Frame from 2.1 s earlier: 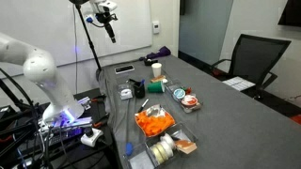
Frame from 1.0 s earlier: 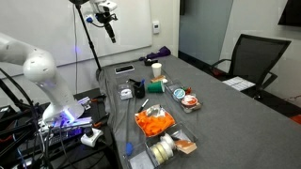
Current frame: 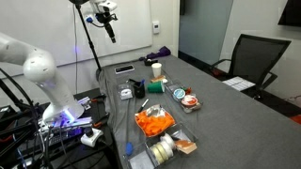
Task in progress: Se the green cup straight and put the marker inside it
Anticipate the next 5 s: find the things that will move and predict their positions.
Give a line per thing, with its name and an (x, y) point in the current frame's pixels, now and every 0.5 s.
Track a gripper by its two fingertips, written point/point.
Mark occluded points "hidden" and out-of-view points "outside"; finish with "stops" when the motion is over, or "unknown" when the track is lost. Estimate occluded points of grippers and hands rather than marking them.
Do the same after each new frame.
gripper: (115, 42)/(111, 37) (115, 42)/(111, 37) (115, 42)/(112, 37) (125, 47)/(126, 42) (137, 53)/(141, 48) (146, 59)/(154, 55) (146, 58)/(154, 54) (146, 62)/(156, 60) (150, 67)/(161, 67) (152, 71)/(163, 72) (153, 75)/(164, 78)

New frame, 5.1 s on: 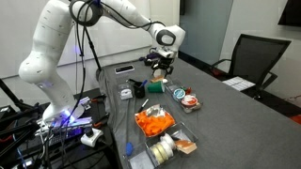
green paper cup: (156, 87) (156, 87) (156, 87) (156, 87) (157, 87) (158, 85) (160, 79) (164, 81) (161, 89) stops
gripper: (153, 75)/(164, 78) (154, 76)/(165, 80) (152, 80)/(162, 85) (153, 84)/(160, 88) (156, 84)/(158, 85) (157, 81)/(157, 81) (157, 76)/(158, 76) (161, 77)/(161, 77) (158, 89)/(159, 89) (152, 91)/(153, 91) (152, 89)/(153, 89)

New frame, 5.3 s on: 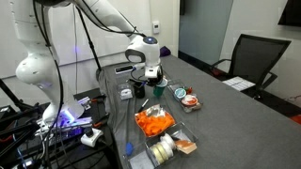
gripper: (155, 88)/(155, 88) (157, 90)/(157, 90) (158, 91)/(158, 91) (157, 93)/(158, 92) (154, 95)/(160, 90) (152, 92)/(161, 84) (150, 86)/(160, 80) (142, 79)/(153, 75) (140, 71)/(151, 68) (140, 71)/(151, 68) (138, 71)/(148, 68)

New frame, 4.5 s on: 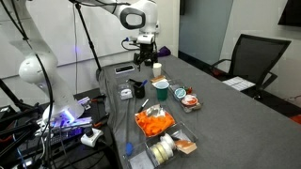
gripper: (140, 71)/(151, 68) (138, 71)/(149, 68) (137, 74)/(144, 70) (140, 79)/(142, 74) (139, 82)/(142, 76) (141, 83)/(143, 77) (142, 86)/(144, 79) (142, 86)/(145, 79) (143, 87)/(144, 82) stops

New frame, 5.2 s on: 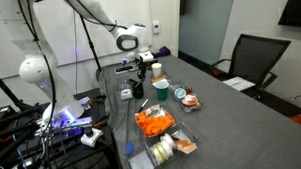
marker with blue cap: (140, 83) (140, 75) (145, 71) (154, 70) (162, 75) (164, 81) (161, 86) (160, 88) (164, 90) stops
gripper: (143, 82)/(143, 81) (143, 73)/(144, 72) (148, 67)/(149, 66) (157, 66)/(158, 65) (165, 71)/(165, 70) (167, 79)/(168, 77) (163, 85)/(164, 84) (162, 86)/(163, 85) (161, 86)/(164, 84) (160, 86)/(164, 80) (159, 86)/(164, 80)

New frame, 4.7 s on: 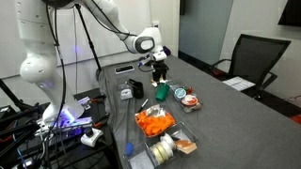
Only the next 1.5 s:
gripper: (159, 86)/(164, 80) (159, 86)/(164, 81) (157, 86)/(162, 81) (152, 78)/(156, 72)

